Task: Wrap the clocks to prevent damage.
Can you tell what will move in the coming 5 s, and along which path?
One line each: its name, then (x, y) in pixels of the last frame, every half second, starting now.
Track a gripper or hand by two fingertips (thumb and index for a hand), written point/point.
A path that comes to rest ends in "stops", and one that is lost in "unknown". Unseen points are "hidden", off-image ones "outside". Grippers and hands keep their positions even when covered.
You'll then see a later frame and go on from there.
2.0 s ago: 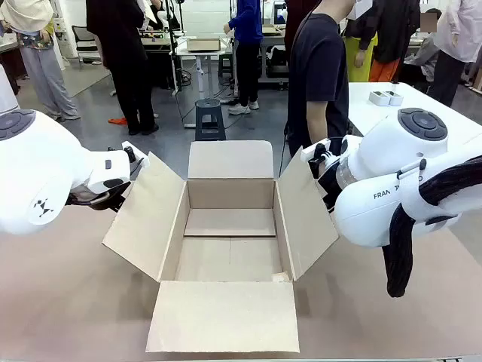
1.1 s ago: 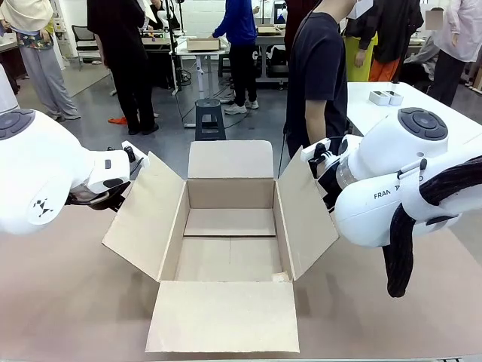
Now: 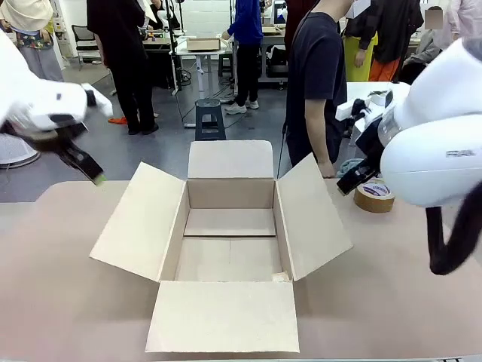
small white clock: (379, 98) hidden hidden hidden hidden hidden hidden (403, 115) (405, 119) stops
clear bubble wrap: hidden hidden hidden hidden (379, 114) (387, 118) (393, 124) (394, 126) (395, 126) (397, 125) (398, 124)
hand on the left: (334, 175)/(330, 182) (341, 170)/(337, 177) outside outside (395, 92)/(401, 96) (406, 94)/(414, 100) (421, 104)/(431, 110) (422, 113)/(430, 120) (462, 120)/(470, 127) (467, 126)/(471, 133) (444, 130)/(447, 137)
hand on the right: outside outside outside outside outside outside (402, 102)/(410, 98) (406, 109)/(415, 107) (410, 106)/(420, 101) outside (386, 106)/(392, 106)
robot's left gripper: (102, 185)/(78, 166) (74, 139)/(48, 115) (73, 142)/(48, 119) (74, 136)/(48, 115) (78, 106)/(53, 92) (80, 94)/(59, 84) (49, 102)/(51, 93) (50, 122)/(50, 111) (63, 126)/(64, 113) stops
robot's right gripper: (370, 174)/(341, 191) (368, 177)/(331, 207) (372, 174)/(337, 201) (375, 164)/(339, 189) (420, 112)/(379, 127) (407, 92)/(378, 103) (447, 91)/(445, 92) (461, 124)/(439, 137) (453, 129)/(432, 146) stops

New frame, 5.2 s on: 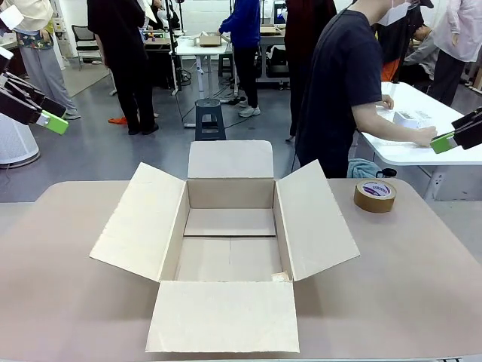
hand on the left: (435, 132)/(437, 139) (413, 130)/(415, 137) (390, 129)/(392, 135) (426, 115)/(427, 122) (428, 123)/(430, 132) (422, 115)/(424, 125) (417, 102)/(422, 106) (410, 106)/(416, 110) outside outside outside
hand on the right: (386, 106)/(392, 106) (372, 105)/(377, 104) (357, 104)/(361, 102) (384, 96)/(392, 91) (399, 107)/(408, 103) (409, 113)/(419, 111) (406, 109)/(415, 107) outside outside outside outside
robot's left gripper: (65, 129)/(66, 115) (69, 128)/(69, 119) (72, 129)/(73, 122) (73, 126)/(73, 126) (70, 125)/(70, 125) (70, 125)/(70, 125) (118, 137)/(117, 137) (116, 177)/(116, 176) (118, 177)/(118, 176) (140, 193)/(140, 193) (141, 207)/(141, 207)
robot's right gripper: (455, 129)/(434, 146) (451, 130)/(439, 140) (456, 127)/(448, 136) (451, 139)/(450, 139) (451, 145)/(451, 145) (450, 146)/(450, 146) (366, 136)/(365, 136) (323, 165)/(322, 165) (322, 165)/(322, 165) (309, 192)/(309, 192) (311, 204)/(311, 204)

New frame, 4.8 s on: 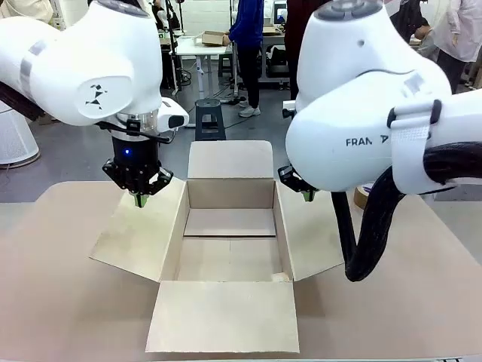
small white clock: hidden hidden (392, 121) (392, 122) (392, 122) (392, 122) (392, 122) hidden hidden hidden (228, 110)
small white clock: hidden hidden (402, 122) (402, 122) (402, 122) (402, 122) (399, 122) (387, 122) hidden hidden (254, 109)
clear bubble wrap: hidden hidden (395, 121) (395, 121) (395, 121) (395, 121) (392, 121) (369, 121) (322, 122) (280, 108) (241, 104)
hand on the left: outside outside (397, 115)/(407, 124) (396, 115)/(406, 123) (395, 115)/(405, 123) (395, 115)/(405, 123) (392, 117)/(406, 123) (370, 119)/(381, 124) (308, 120)/(315, 130) (256, 107)/(264, 119) (207, 100)/(215, 115)
hand on the right: outside outside (377, 111)/(386, 107) outside outside outside outside outside (309, 115)/(319, 113) (294, 102)/(294, 111) (277, 99)/(270, 117)
robot's left gripper: (142, 204)/(142, 204) (138, 209)/(138, 209) (136, 231)/(136, 231) (141, 241)/(141, 241) stops
robot's right gripper: (309, 197)/(308, 198) (312, 216)/(312, 216) (319, 234)/(319, 234) (321, 244)/(321, 244) stops

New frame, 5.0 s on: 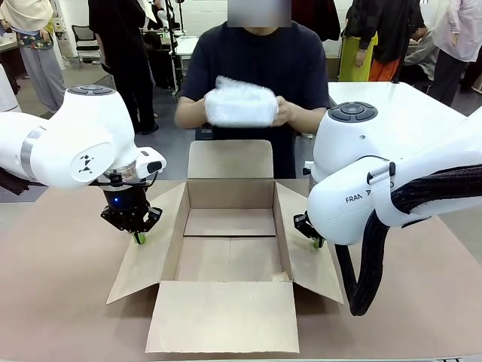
small white clock: (228, 110) (234, 232) (235, 252) (235, 252) (235, 252) (235, 252) (235, 252) (235, 252) (235, 252) (235, 252) hidden
small white clock: (254, 109) (234, 213) (236, 232) stops
clear bubble wrap: (241, 104) (234, 221) (235, 240) stops
hand on the left: (207, 100)/(215, 115) (212, 184)/(197, 205) (185, 143)/(188, 154) (186, 179)/(183, 188) (179, 179)/(175, 189) (184, 179)/(181, 189) (187, 170)/(184, 179) (192, 156)/(188, 168) (198, 174)/(188, 194) (172, 251)/(153, 291) (179, 245)/(173, 271)
hand on the right: (277, 99)/(270, 117) (251, 179)/(271, 203) (275, 131)/(291, 147) (276, 179)/(279, 189) (278, 179)/(281, 189) (276, 179)/(280, 188) (274, 168)/(276, 178) (266, 159)/(266, 169) (241, 178)/(245, 186) (239, 177)/(244, 187) (235, 174)/(245, 190)
robot's left gripper: (141, 241)/(141, 241) (141, 241)/(141, 241) (141, 241)/(141, 241) (141, 241)/(141, 241) (141, 241)/(141, 241) (115, 200)/(115, 200) (91, 172)/(90, 172) (98, 186)/(98, 186) (54, 180)/(54, 180) (53, 172)/(53, 172) (52, 174)/(52, 174)
robot's right gripper: (318, 244)/(318, 244) (318, 244)/(318, 244) (318, 244)/(318, 244) (318, 244)/(318, 244) (319, 242)/(318, 242) (360, 200)/(360, 200) (389, 177)/(388, 177) (387, 180)/(387, 180) (404, 197)/(404, 198) (413, 191)/(413, 192) (412, 192)/(412, 192)

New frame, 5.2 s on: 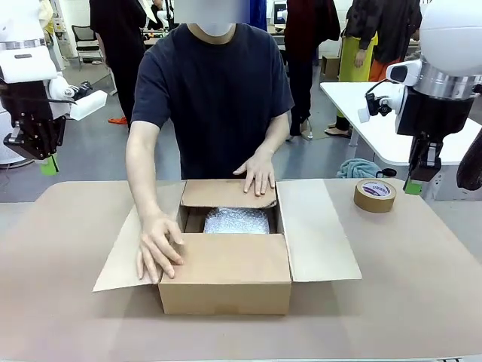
hand on the left: (182, 242)/(182, 263) (191, 211)/(186, 222) (197, 167)/(191, 169) (196, 179)/(191, 184) (191, 182)/(188, 190) (191, 181)/(187, 190) (197, 183)/(194, 192) stops
hand on the right: (233, 173)/(246, 192) (236, 193)/(256, 216) (238, 213)/(265, 242) stops
robot's left gripper: (52, 174)/(52, 173) (52, 173)/(52, 173) (52, 173)/(52, 173) (54, 174)/(54, 174) (92, 175)/(92, 175) (78, 202)/(78, 202) (77, 202)/(77, 202) (77, 210)/(77, 210) (83, 216)/(83, 216) (99, 232)/(99, 232) (117, 236)/(117, 236)

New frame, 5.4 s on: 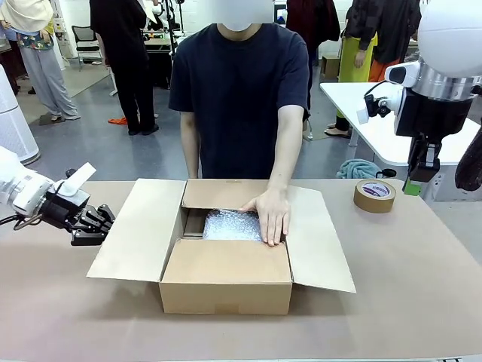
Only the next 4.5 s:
hand on the right: (239, 210)/(264, 242) (239, 210)/(264, 242) (239, 210)/(264, 242) (239, 211)/(264, 242) (240, 213)/(264, 242) (245, 185)/(258, 207) (249, 156)/(251, 172) (257, 150)/(254, 160) (270, 175)/(271, 184) (274, 181)/(277, 190)
robot's left gripper: (126, 244)/(126, 244) (131, 226)/(131, 225) (150, 217)/(150, 217) (174, 217)/(174, 217) (192, 218)/(192, 218) (197, 215)/(197, 214) (190, 213)/(190, 213) stops

